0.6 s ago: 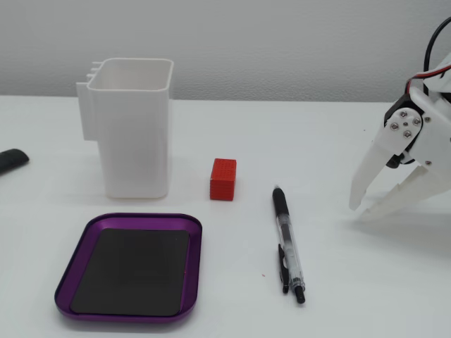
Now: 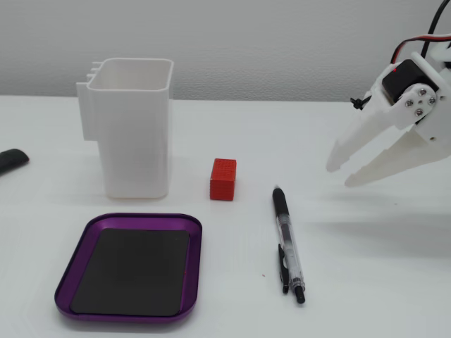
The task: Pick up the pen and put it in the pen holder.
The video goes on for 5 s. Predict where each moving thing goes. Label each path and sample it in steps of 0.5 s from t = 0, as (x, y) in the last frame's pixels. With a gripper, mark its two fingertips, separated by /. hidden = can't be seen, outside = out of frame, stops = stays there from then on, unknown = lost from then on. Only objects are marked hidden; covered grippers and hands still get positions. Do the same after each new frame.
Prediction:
black and clear pen: (288, 244) (288, 244) (288, 244) (288, 244) (293, 247) (298, 234) (248, 146) hidden (95, 0) (85, 40) (115, 96)
white robot gripper: (330, 170)/(347, 184) (297, 195)/(332, 206) (265, 220)/(317, 227) (258, 223)/(308, 232) (270, 238)/(315, 246) (285, 229)/(309, 233) (242, 141)/(258, 153) outside outside (82, 31)/(79, 42) (82, 40)/(83, 61)

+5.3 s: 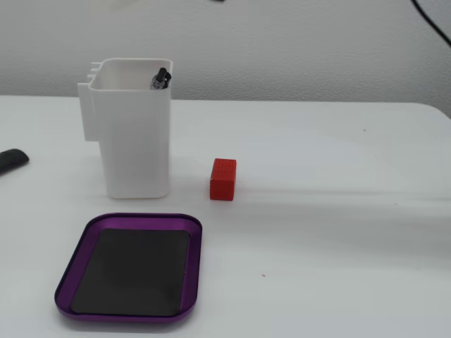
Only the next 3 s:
white robot gripper: outside outside (316, 78)/(355, 109) (312, 154)/(344, 184) (344, 200)/(358, 212) (352, 207)/(362, 215) (352, 207)/(362, 215)

